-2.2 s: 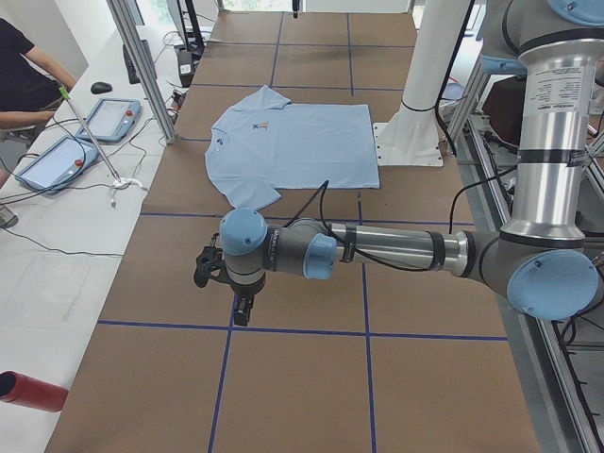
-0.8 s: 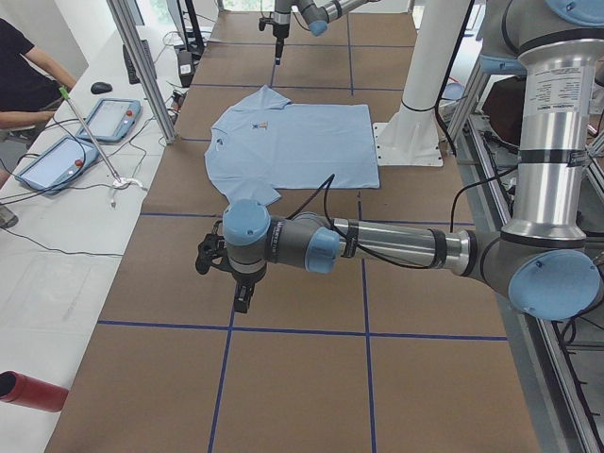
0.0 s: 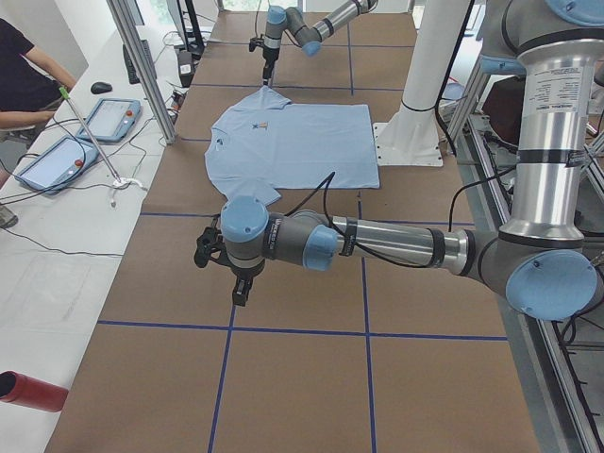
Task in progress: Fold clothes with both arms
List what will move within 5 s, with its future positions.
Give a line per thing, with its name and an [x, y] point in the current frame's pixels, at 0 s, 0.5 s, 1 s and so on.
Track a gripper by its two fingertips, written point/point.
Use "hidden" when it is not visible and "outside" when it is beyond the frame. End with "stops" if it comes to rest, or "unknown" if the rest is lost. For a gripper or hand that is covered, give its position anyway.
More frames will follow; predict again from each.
robot's left gripper: [244, 298]/[254, 265] [243, 297]/[253, 265] [243, 297]/[253, 265] [243, 297]/[254, 265] [243, 297]/[254, 265] [241, 296]/[252, 263] [237, 290]/[250, 258] [231, 242]/[241, 214] [229, 210]/[235, 187] [231, 208]/[235, 188] [233, 213]/[236, 196]
robot's right gripper: [267, 85]/[270, 77] [266, 87]/[269, 81] [267, 88]/[269, 83] [268, 89]/[269, 86] [266, 89]/[266, 89] [260, 104]/[260, 104] [252, 126]/[254, 124] [257, 110]/[261, 104] [265, 66]/[271, 63] [281, 46]/[286, 44] [284, 45]/[289, 43]

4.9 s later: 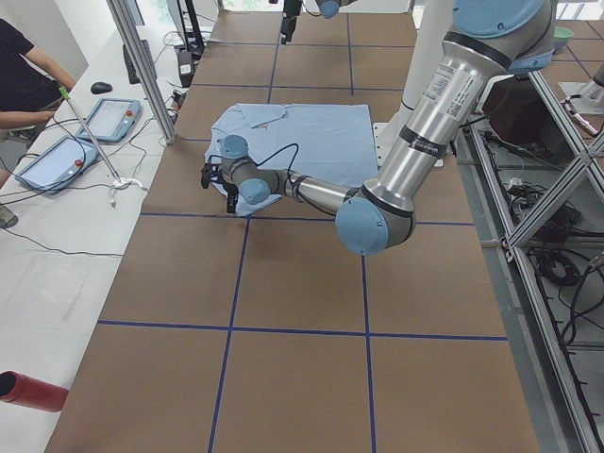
robot's left gripper: [233, 213]/[236, 195] [236, 217]/[238, 204] [239, 215]/[240, 208] [241, 207]/[241, 207] [251, 169]/[251, 169] [247, 153]/[247, 153] [250, 144]/[250, 138] [279, 139]/[277, 118] [296, 145]/[295, 122] stops
robot's right gripper: [284, 45]/[289, 43] [284, 45]/[289, 43] [285, 44]/[290, 42] [285, 43]/[290, 41] [285, 42]/[290, 41] [286, 42]/[291, 41] [286, 43]/[291, 41] [294, 64]/[301, 61] [325, 87]/[334, 82] [354, 97]/[363, 91] [363, 107]/[375, 100]

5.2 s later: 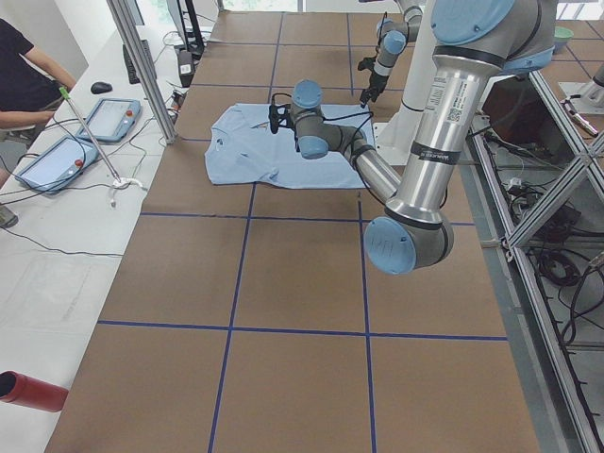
robot's left gripper: [297, 148]/[296, 125] [298, 148]/[296, 125] [297, 148]/[296, 125] [297, 148]/[296, 124] [297, 148]/[296, 124] [308, 160]/[304, 138] [353, 173]/[344, 155] [369, 183]/[360, 169] [370, 188]/[363, 176] [375, 188]/[369, 178] [380, 191]/[374, 183]

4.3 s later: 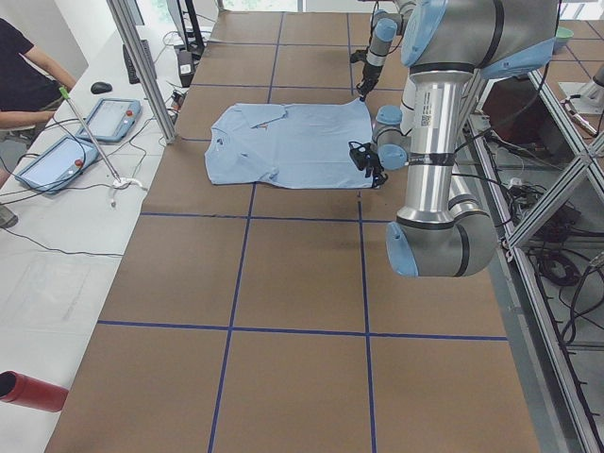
light blue T-shirt: [291, 145] [291, 145] [289, 145] [285, 145] [281, 144] [274, 144] [263, 144] [258, 146] stops
robot's left gripper: [373, 187]/[367, 178] [379, 189]/[373, 180] [381, 188]/[379, 183] [383, 173]/[383, 173] [377, 142]/[376, 142] [309, 142]/[309, 142] [252, 158]/[252, 158] [224, 171]/[224, 171] [215, 176]/[215, 175] [215, 177]/[214, 171] [218, 172]/[218, 165]
robot's right gripper: [362, 101]/[362, 101] [362, 101]/[362, 101] [362, 101]/[362, 101] [363, 99]/[363, 99] [364, 78]/[364, 78] [318, 75]/[318, 75] [268, 83]/[268, 83] [247, 95]/[247, 95] [241, 99]/[241, 99] [241, 97]/[244, 95] [278, 101]/[285, 97]

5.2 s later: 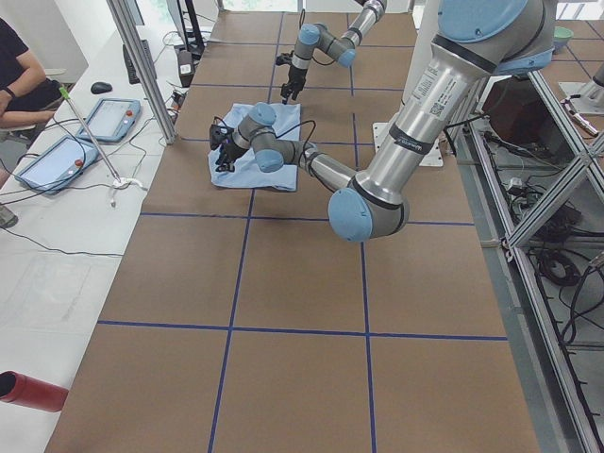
light blue T-shirt: [256, 147] [257, 147] [258, 147] [259, 146] [292, 136] [318, 127] stops
robot's left gripper: [218, 171]/[218, 165] [218, 170]/[218, 164] [218, 170]/[218, 164] [219, 168]/[218, 161] [228, 156]/[228, 149] [263, 144]/[262, 136] [316, 147]/[313, 137] [330, 163]/[325, 152] [326, 171]/[321, 160] [326, 175]/[320, 165] [320, 168]/[320, 168]
robot's right gripper: [286, 104]/[292, 101] [292, 106]/[301, 102] [296, 107]/[301, 105] [305, 104]/[305, 104] [339, 95]/[339, 95] [384, 91]/[384, 90] [368, 86]/[376, 80] [327, 74]/[337, 70] [319, 74]/[329, 71] stops

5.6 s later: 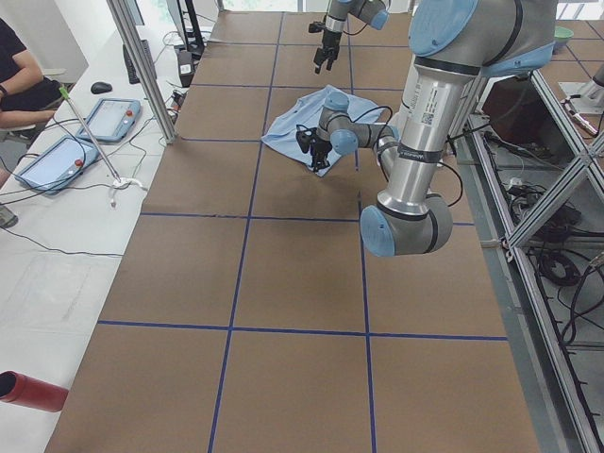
light blue T-shirt: [319, 127] [319, 127] [319, 127] [319, 127] [318, 128] [304, 133] [291, 138] [278, 143] stops
robot's left gripper: [314, 170]/[314, 169] [319, 174]/[315, 165] [321, 177]/[316, 168] [322, 177]/[319, 171] [322, 172]/[322, 172] [291, 166]/[291, 165] [235, 154]/[235, 153] [220, 148]/[220, 146] [239, 149]/[238, 139] stops
robot's right gripper: [318, 74]/[328, 71] [317, 74]/[328, 71] [318, 74]/[328, 71] [318, 74]/[328, 71] [318, 75]/[328, 72] [317, 76]/[328, 73] [314, 77]/[325, 74] [312, 85]/[323, 82] [322, 107]/[329, 101] [328, 118]/[329, 110] [327, 123]/[326, 116]

